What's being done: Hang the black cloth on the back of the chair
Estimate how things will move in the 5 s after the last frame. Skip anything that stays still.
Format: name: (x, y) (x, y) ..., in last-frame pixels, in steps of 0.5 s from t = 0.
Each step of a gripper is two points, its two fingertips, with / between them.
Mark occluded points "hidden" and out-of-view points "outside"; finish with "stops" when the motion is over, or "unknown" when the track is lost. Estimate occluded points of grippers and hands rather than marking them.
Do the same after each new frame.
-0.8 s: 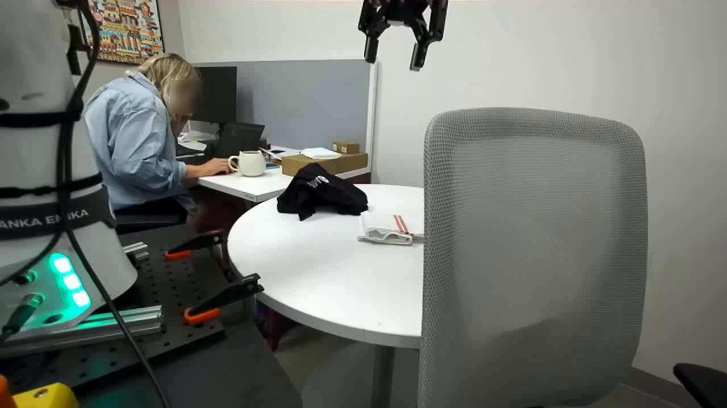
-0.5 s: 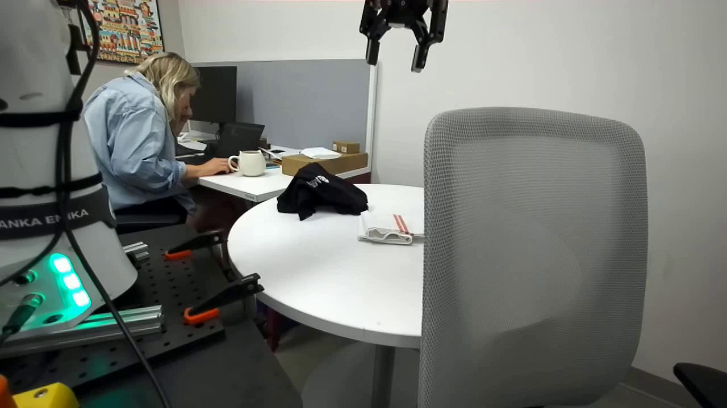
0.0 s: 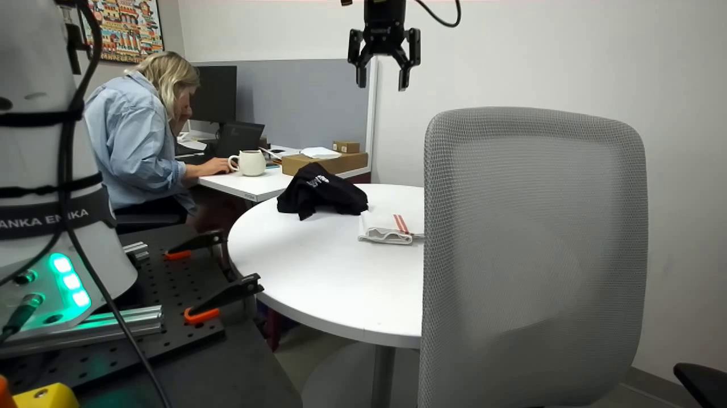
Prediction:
black cloth with white lettering: (321, 193) (321, 193) (321, 193) (321, 193) (321, 193) (322, 193) (323, 193) (324, 194) (331, 190) (350, 161) (376, 119)
gripper: (403, 91)/(365, 89) (349, 122)/(315, 121) (318, 137)/(286, 142) (310, 152)/(280, 158) (301, 158)/(276, 162) (305, 158)/(281, 164) (321, 162)/(300, 171) (315, 169)/(308, 172) (325, 164)/(323, 164) (353, 127)/(352, 127) (369, 54)/(368, 54)

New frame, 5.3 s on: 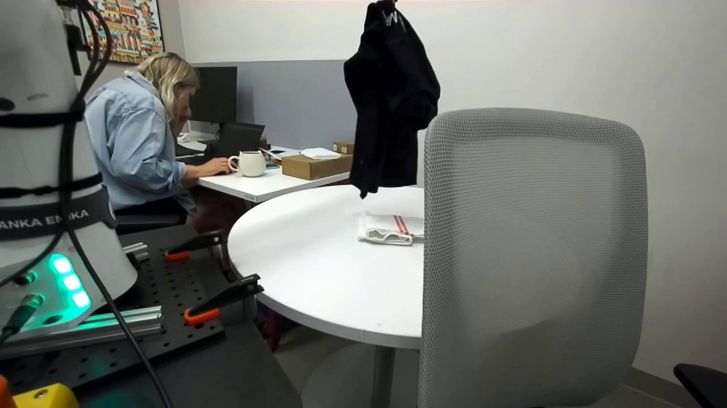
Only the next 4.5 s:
black cloth with white lettering: (390, 96) (457, 77) (525, 57) (599, 59) (616, 77) (559, 223) (558, 230) stops
gripper: (394, 5)/(392, 6) outside outside outside outside outside outside (506, 40)/(461, 47) (458, 89)/(424, 90) (435, 109)/(405, 107)

